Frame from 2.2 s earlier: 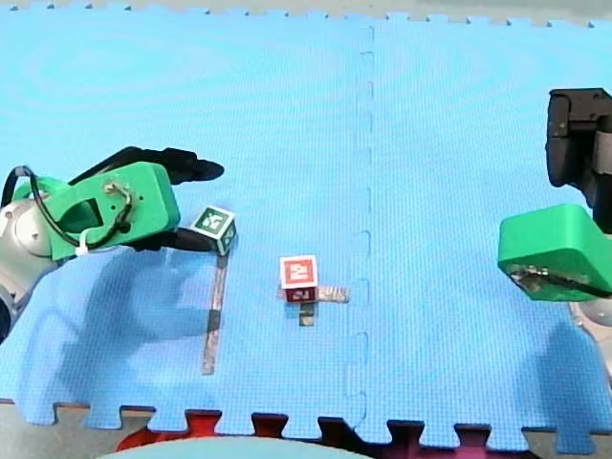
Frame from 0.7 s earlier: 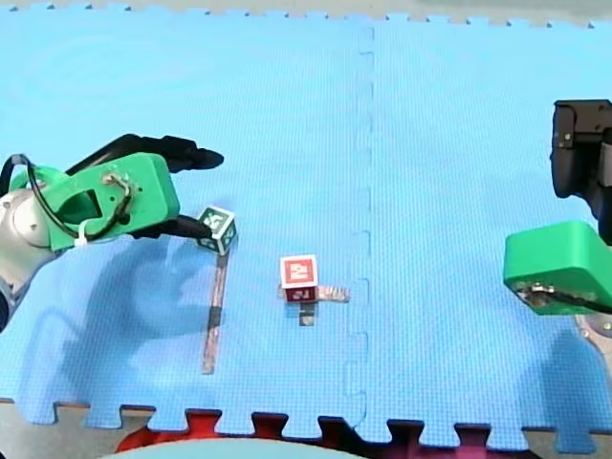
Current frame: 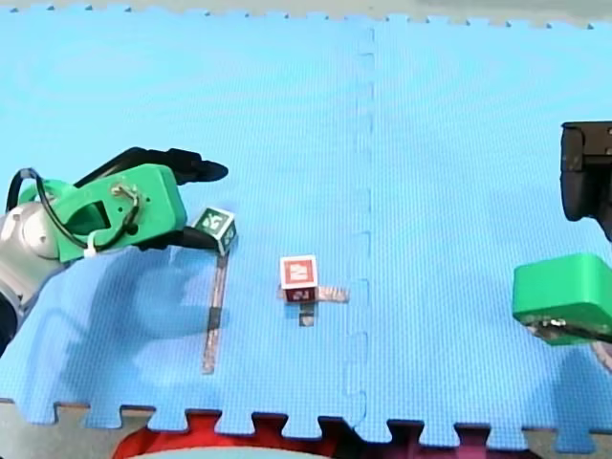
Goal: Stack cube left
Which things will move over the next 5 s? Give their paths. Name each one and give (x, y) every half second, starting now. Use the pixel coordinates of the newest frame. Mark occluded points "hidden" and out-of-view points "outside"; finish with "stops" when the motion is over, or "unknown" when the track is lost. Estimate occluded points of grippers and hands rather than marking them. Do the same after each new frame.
green cube with markers: (215, 230) (215, 230) (215, 231) (218, 238) (225, 251) (228, 256) stops
robot's left hand: (185, 246) (183, 261) (177, 276) (172, 287) (174, 278) (171, 277) (176, 280) (179, 282) (209, 271) (214, 270) (215, 271)
robot's right hand: (549, 161) (549, 167) (546, 167) (549, 164) (549, 167) (549, 172) (548, 173) (547, 175) (538, 169) (535, 164) (539, 163)

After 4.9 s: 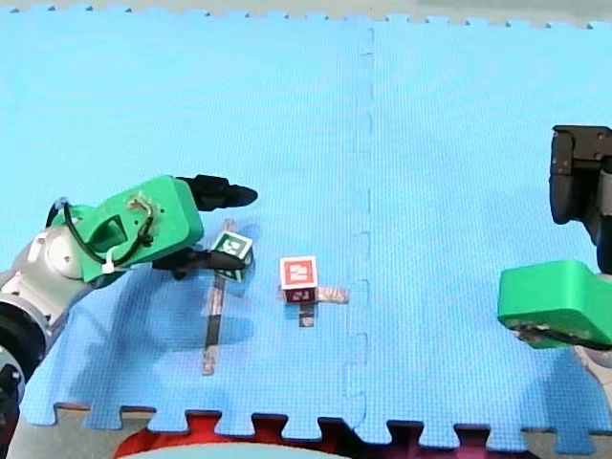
green cube with markers: (232, 255) (232, 255) (232, 256) (231, 256) (229, 257) (231, 254) (243, 253) (191, 245) (183, 244) stops
robot's left hand: (216, 271) (203, 282) (189, 281) (202, 271) (195, 271) (196, 267) (207, 235) (214, 229) (235, 234) (222, 245) (210, 246)
robot's right hand: (538, 162) (539, 165) (539, 166) (539, 167) (536, 168) (533, 168) (530, 171) stops

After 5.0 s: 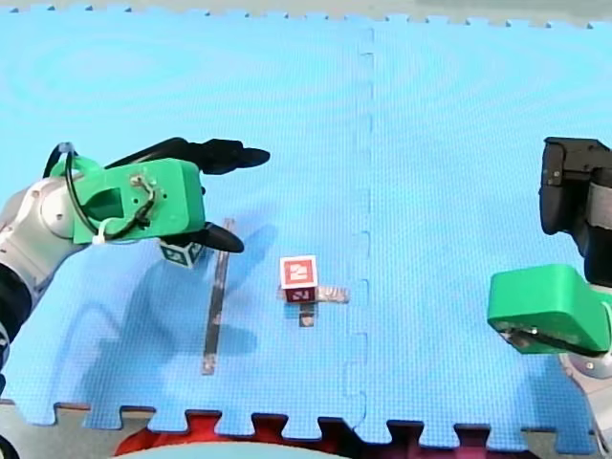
robot's left hand: (210, 246) (167, 248) (143, 250) (145, 257) (143, 270) (140, 280) (126, 286) (132, 273) (147, 273) (156, 279) (159, 280)
robot's right hand: (529, 174) (530, 173) (533, 174) (537, 173) (542, 169) (546, 172) (548, 171) (548, 174) (543, 177) stops

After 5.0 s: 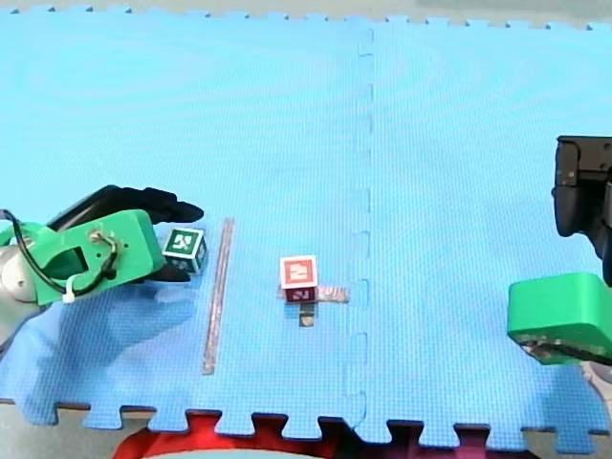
green cube with markers: (185, 251) (183, 250) (182, 249) (224, 206) (260, 158) (311, 171) (336, 214) (337, 241) (327, 239) (317, 237) (299, 225)
robot's left hand: (159, 280) (155, 270) (152, 269) (190, 223) (222, 179) (278, 194) (294, 229) (290, 255) (282, 249) (271, 246) (253, 238)
robot's right hand: (542, 174) (546, 176) (545, 175) (535, 183) (530, 190) (522, 184) (520, 175) (523, 175) (523, 177) stops

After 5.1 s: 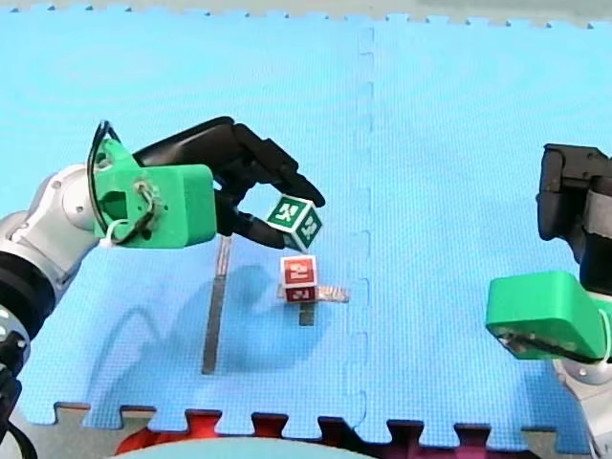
green cube with markers: (295, 223) (282, 221) (288, 224) (291, 229) (292, 240) (293, 244) (297, 251) (301, 256) stops
robot's left hand: (250, 235) (239, 230) (249, 234) (250, 238) (251, 247) (251, 250) (259, 258) stops

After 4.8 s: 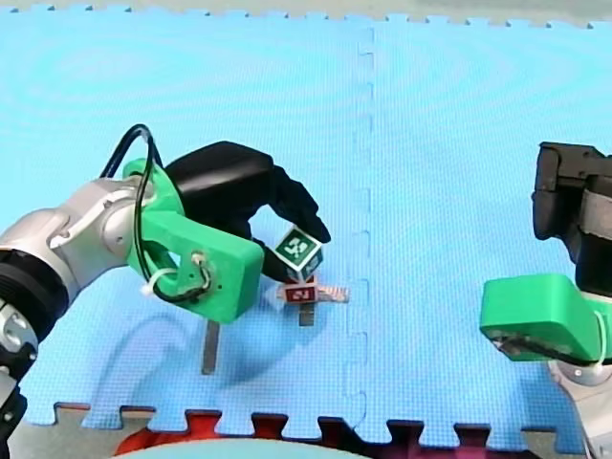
green cube with markers: (299, 253) (296, 260) (294, 263) stops
robot's left hand: (258, 258) (256, 265) (254, 267) (253, 268) (253, 268) (262, 272) (263, 269) (241, 233) (198, 158) (167, 131) (142, 101)
robot's right hand: (522, 177) (522, 178) (523, 178) (522, 178) (521, 179) (520, 180) (517, 179) (516, 179) (517, 185) (523, 198) (503, 165)

